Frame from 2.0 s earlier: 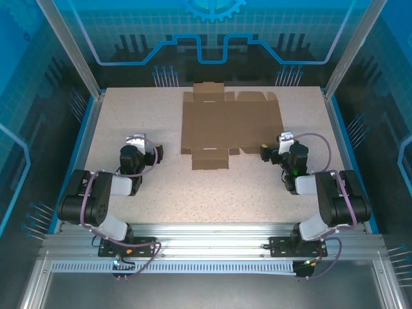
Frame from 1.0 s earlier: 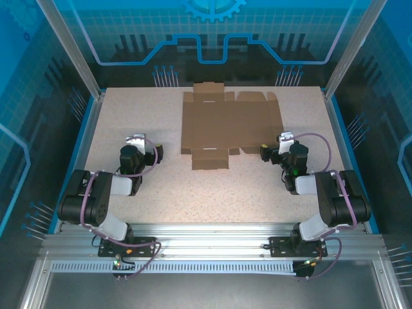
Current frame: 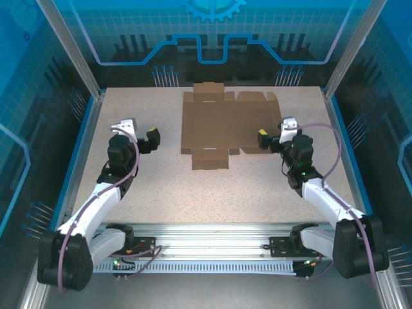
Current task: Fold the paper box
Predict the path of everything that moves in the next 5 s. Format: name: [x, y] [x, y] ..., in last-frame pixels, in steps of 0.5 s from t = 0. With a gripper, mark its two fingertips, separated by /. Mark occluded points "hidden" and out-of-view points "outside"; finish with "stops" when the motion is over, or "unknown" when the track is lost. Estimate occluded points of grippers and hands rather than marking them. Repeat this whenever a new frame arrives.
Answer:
flat brown cardboard box blank: [229, 126] [229, 126] [229, 126] [229, 126] [229, 126] [228, 127] [224, 132] [218, 140] [215, 142] stops
robot's left gripper: [130, 131]/[153, 129] [158, 125]/[176, 116] [195, 132]/[212, 121] [207, 133]/[225, 123] [205, 140]/[222, 130] [199, 146]/[216, 136] [200, 147]/[217, 137] [196, 143]/[213, 133] [187, 148]/[205, 138] [177, 165]/[195, 155] [179, 166]/[197, 156]
robot's right gripper: [263, 130]/[286, 126] [252, 114]/[272, 117] [259, 110]/[276, 116] [255, 117]/[271, 125] [256, 128]/[272, 136] [255, 138]/[272, 145] [252, 145]/[267, 153] [232, 166]/[249, 173] [224, 151]/[242, 155] [243, 140]/[263, 143] [244, 148]/[264, 151]

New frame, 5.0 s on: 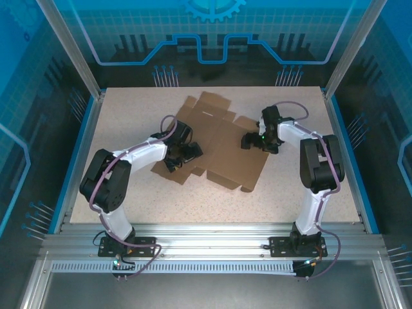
flat brown cardboard box blank: [212, 144] [208, 149] [207, 151] [207, 152] [208, 151] [212, 151] [216, 153] stops
robot's left gripper: [178, 166]/[197, 156] [182, 159]/[201, 150] [189, 147]/[207, 139] [179, 165]/[199, 156] [184, 170]/[203, 161] [187, 167]/[206, 158] [191, 157]/[210, 149] [193, 158]/[212, 150] [175, 154]/[193, 144] [171, 155]/[187, 146] [172, 152]/[189, 144]
robot's right gripper: [244, 148]/[264, 151] [240, 161]/[259, 165] [212, 182]/[232, 182] [228, 151]/[247, 151] [237, 154]/[256, 155] [240, 165]/[259, 167] [227, 185]/[248, 185] [217, 189]/[238, 187] [219, 180]/[239, 177] [218, 179]/[238, 176] [219, 185]/[239, 183]

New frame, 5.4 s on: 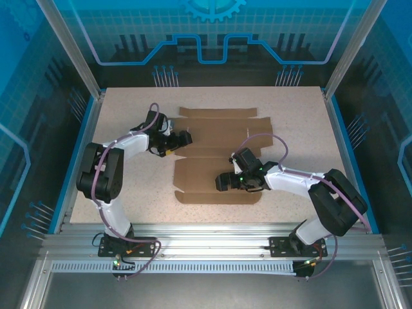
robot's left gripper: [174, 150]/[190, 143] [174, 150]/[191, 142] [178, 147]/[193, 139] [188, 146]/[203, 138] [195, 149]/[210, 141] [196, 149]/[211, 141] [196, 154]/[211, 147] [197, 161]/[211, 155] [191, 164]/[207, 156] [179, 141]/[194, 132] [173, 124]/[188, 114]
robot's right gripper: [219, 185]/[239, 183] [219, 185]/[238, 183] [219, 184]/[238, 182] [218, 183]/[237, 182] [218, 182]/[236, 181] [217, 182]/[236, 180] [222, 183]/[242, 182] [223, 172]/[242, 171] [219, 177]/[238, 175] [217, 182]/[237, 180] [216, 184]/[235, 180]

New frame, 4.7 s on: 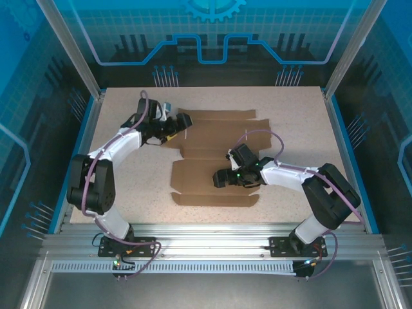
robot's left gripper: [176, 133]/[191, 124] [172, 123]/[187, 113] [175, 116]/[190, 107] [181, 113]/[194, 103] [190, 111]/[202, 102] [198, 113]/[210, 104] [197, 114]/[212, 107] [181, 96]/[198, 91] [163, 132]/[181, 126] stops
robot's right gripper: [217, 182]/[236, 180] [216, 185]/[235, 181] [217, 187]/[236, 183] [217, 187]/[236, 183] [217, 187]/[236, 183] [216, 187]/[235, 182] [217, 187]/[236, 182] [219, 171]/[238, 164] [224, 171]/[243, 164] [224, 175]/[242, 170] [223, 179]/[239, 175]

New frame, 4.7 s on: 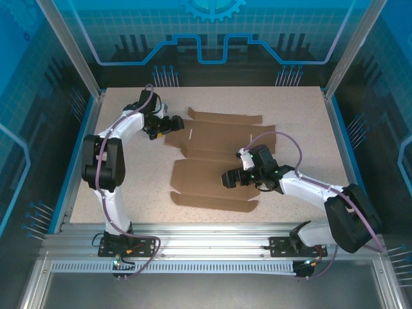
flat brown cardboard box blank: [218, 160] [218, 160] [218, 160] [217, 160] [217, 160] [217, 159] [216, 157] [215, 156] [214, 155] [216, 154] [220, 151]
robot's left gripper: [163, 135]/[181, 129] [163, 130]/[181, 126] [163, 132]/[179, 127] [166, 133]/[181, 128] [166, 134]/[181, 128] [166, 128]/[181, 123] [166, 130]/[181, 125] [172, 130]/[182, 126] [173, 130]/[180, 128] [179, 129]/[182, 128] [182, 122]/[183, 122]
robot's right gripper: [223, 179]/[240, 174] [223, 179]/[240, 175] [225, 179]/[241, 177] [224, 178]/[240, 176] [222, 174]/[237, 173] stops

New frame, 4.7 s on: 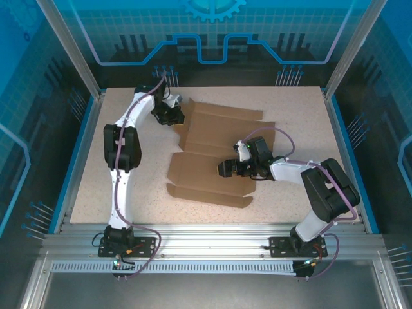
flat brown cardboard box blank: [218, 153] [221, 149] [225, 145] [227, 144] [227, 145] [224, 145] [222, 145] [221, 145] [220, 144] stops
robot's left gripper: [181, 125]/[183, 124] [182, 123]/[183, 123] [182, 123]/[183, 123] [183, 126]/[184, 126] [183, 130]/[184, 130] [181, 134]/[182, 134] [179, 137]/[180, 137] [178, 141]/[180, 141] [178, 145]/[180, 145] [173, 143]/[175, 143] [169, 139]/[171, 140]
robot's right gripper: [219, 171]/[234, 170] [221, 172]/[236, 171] [219, 181]/[230, 178] [221, 187]/[228, 186] [224, 188]/[228, 187] [223, 186]/[226, 186] [225, 186]/[226, 186] [224, 185]/[225, 185] [222, 183]/[224, 183] stops

